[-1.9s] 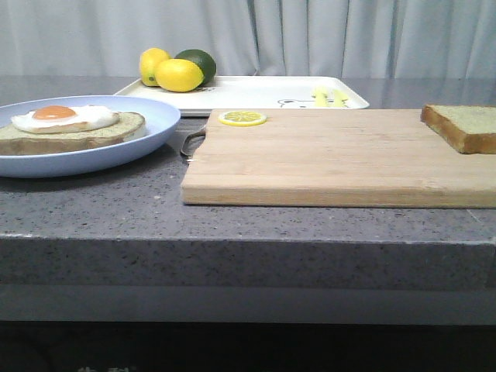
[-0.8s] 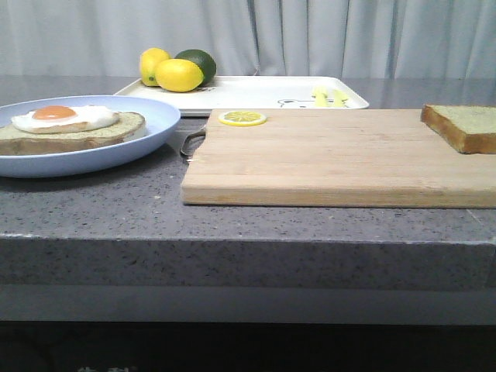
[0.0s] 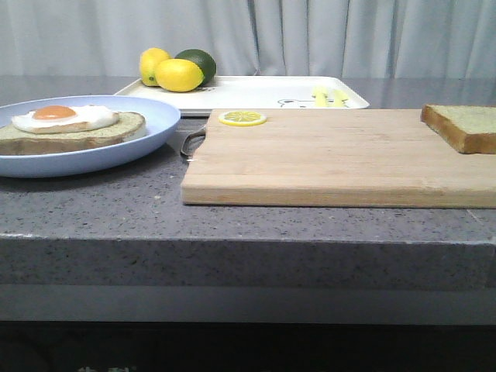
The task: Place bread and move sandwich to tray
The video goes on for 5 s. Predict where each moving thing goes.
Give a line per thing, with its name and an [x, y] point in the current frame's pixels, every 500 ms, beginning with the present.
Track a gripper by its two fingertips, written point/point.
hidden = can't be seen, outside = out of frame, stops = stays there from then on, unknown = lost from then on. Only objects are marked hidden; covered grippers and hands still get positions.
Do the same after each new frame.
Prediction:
plain bread slice: [474, 128] [474, 128] [474, 128] [474, 128] [474, 128] [474, 128] [474, 128] [474, 128] [470, 128] [462, 113] [400, 86]

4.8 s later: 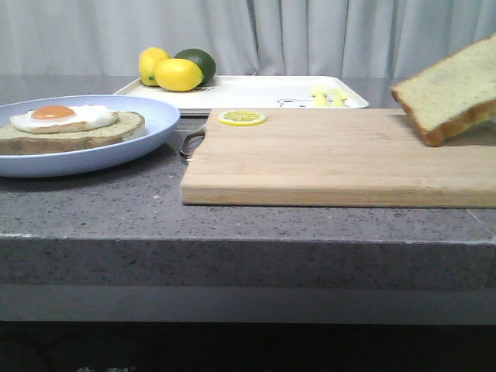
plain bread slice: [457, 90] [309, 81] [160, 72] [45, 70] [59, 94] [67, 102] stops
right gripper: outside outside outside [74, 37]/[97, 54] [83, 51]/[119, 82] outside outside outside outside outside outside

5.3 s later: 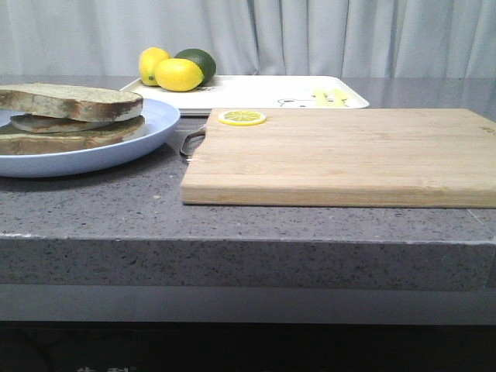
plain bread slice: [67, 102] [67, 102] [67, 102] [73, 97] [114, 76] [163, 50] [173, 66] stops
light blue plate: [73, 137] [73, 137] [73, 137] [79, 132] [121, 108] [170, 78] [177, 93] stops
bread slice with fried egg: [67, 132] [67, 132] [67, 132] [74, 129] [116, 104] [166, 73] [176, 85] stops
left gripper: outside outside outside outside outside [106, 78]/[95, 84] [120, 71]/[95, 88] outside outside outside outside

